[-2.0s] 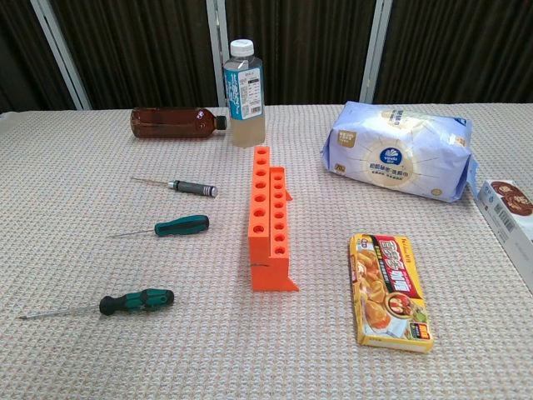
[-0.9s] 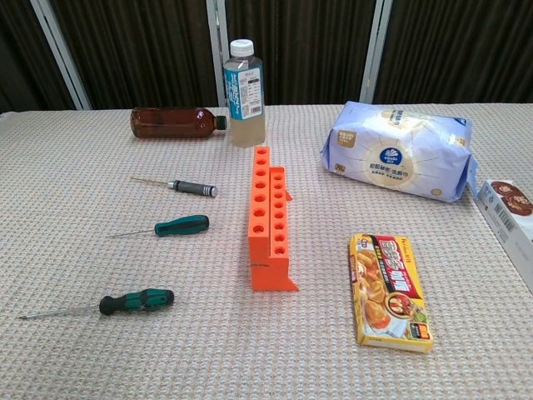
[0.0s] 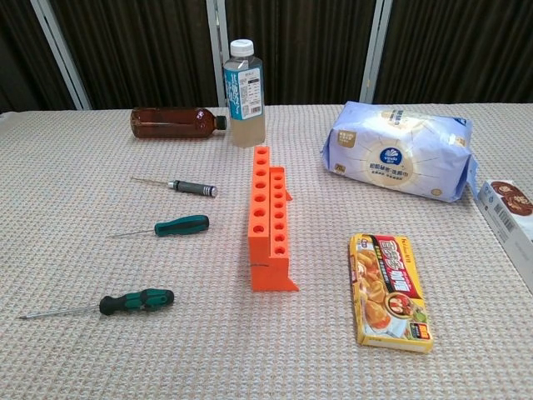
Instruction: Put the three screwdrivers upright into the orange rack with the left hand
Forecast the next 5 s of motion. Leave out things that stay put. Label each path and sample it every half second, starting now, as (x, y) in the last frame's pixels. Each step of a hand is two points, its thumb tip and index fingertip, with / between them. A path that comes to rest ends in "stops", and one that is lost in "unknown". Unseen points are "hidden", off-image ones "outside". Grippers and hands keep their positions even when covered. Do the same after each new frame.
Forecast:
large green and black screwdriver: (112, 305) (112, 305) (112, 305) (111, 303) (111, 302) (111, 302) (111, 302) (112, 302) (123, 300) (137, 235) (155, 187)
left robot hand: outside (99, 291)/(145, 249) (132, 312)/(171, 272) (134, 333)/(165, 300) (124, 319)/(158, 284) (122, 326)/(157, 292) (126, 339)/(154, 308) (130, 332)/(151, 312) (139, 324)/(158, 303) (138, 239)/(157, 218) (138, 167)/(156, 144)

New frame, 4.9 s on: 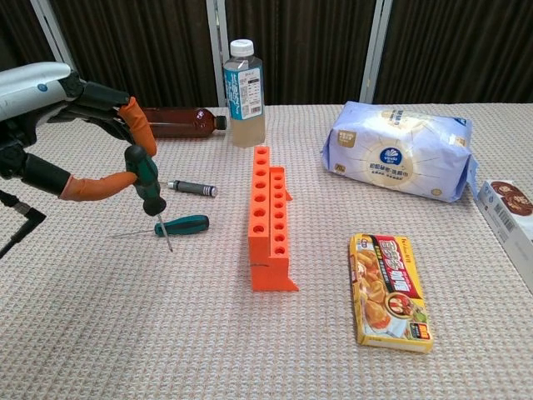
large green and black screwdriver: (150, 193) (186, 148) (209, 124) (235, 122) (254, 143) (258, 178) (258, 211) (257, 222) stops
left robot hand: (134, 177)/(152, 152) (163, 104)/(182, 90) (190, 71)/(210, 58) (221, 67)/(240, 55) (245, 90)/(262, 78) (253, 131)/(268, 118) (258, 171)/(271, 157) (256, 183)/(270, 168) (242, 156)/(266, 105) (177, 117)/(205, 73) (169, 166)/(186, 142)

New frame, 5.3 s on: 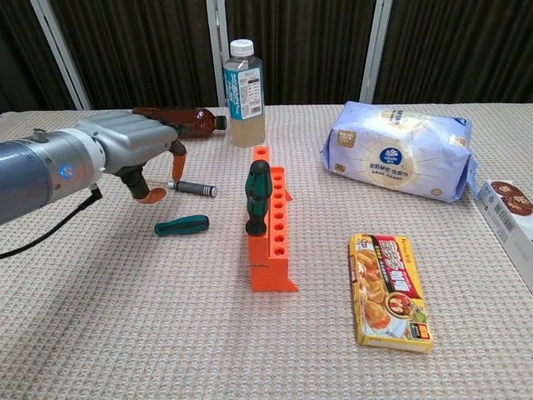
small teal screwdriver: (169, 227) (169, 227) (169, 229) (168, 230) (168, 230) (168, 230) (168, 229) (169, 224) (172, 176) (192, 130) (235, 103)
left robot hand: (164, 193)/(177, 179) (178, 222)/(190, 203) (185, 233)/(196, 214) (189, 240)/(199, 221) (191, 241)/(200, 222) (196, 241)/(205, 223) (195, 240)/(203, 222) (196, 236)/(202, 219) (188, 174)/(194, 157) (199, 109)/(203, 92) (234, 64)/(236, 49)

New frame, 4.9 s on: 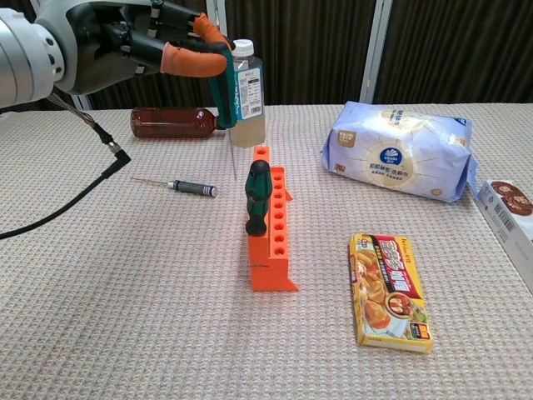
small teal screwdriver: (224, 102) (260, 109) (263, 120) (255, 121) (252, 138) (253, 162) (255, 175) stops
left robot hand: (224, 64)/(228, 48) (258, 68)/(256, 54) (264, 82)/(261, 67) (255, 82)/(252, 67) (252, 101)/(250, 86) (254, 129)/(255, 114) (255, 146)/(261, 130) (252, 151)/(265, 129) (240, 133)/(252, 89) (190, 129)/(208, 110) (183, 169)/(197, 155)

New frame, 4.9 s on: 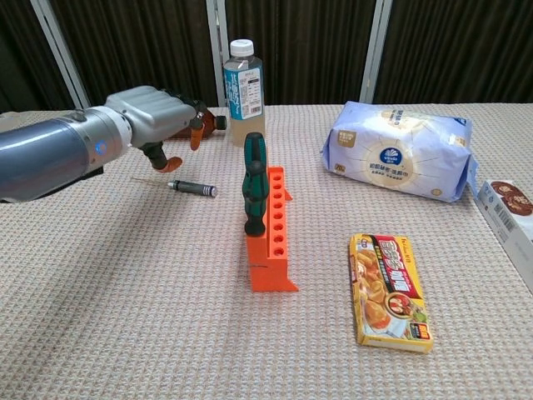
grey metal precision screwdriver: (182, 187) (182, 187) (183, 187) (183, 187) (179, 185) (173, 169) (176, 130) (176, 89) (226, 75) (263, 77) (251, 79)
left robot hand: (180, 161)/(195, 148) (192, 195)/(203, 177) (196, 201)/(206, 182) (205, 201)/(212, 186) (202, 197)/(207, 184) (193, 171)/(197, 160) (187, 120)/(191, 108) (180, 69)/(184, 59) (222, 38)/(227, 30) (259, 33)/(263, 28) (245, 34)/(250, 30)

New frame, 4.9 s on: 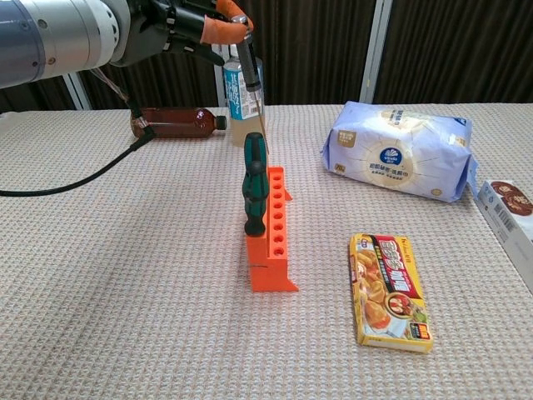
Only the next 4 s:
grey metal precision screwdriver: (252, 77) (245, 92) (247, 118) (252, 136) (257, 144) (258, 150) stops
left robot hand: (246, 32)/(251, 28) (240, 50)/(245, 45) (245, 80)/(248, 74) (253, 102)/(256, 96) (258, 111)/(261, 105) (260, 119)/(262, 112) (260, 122)/(265, 107) (254, 106)/(255, 70) (170, 82)/(173, 22)

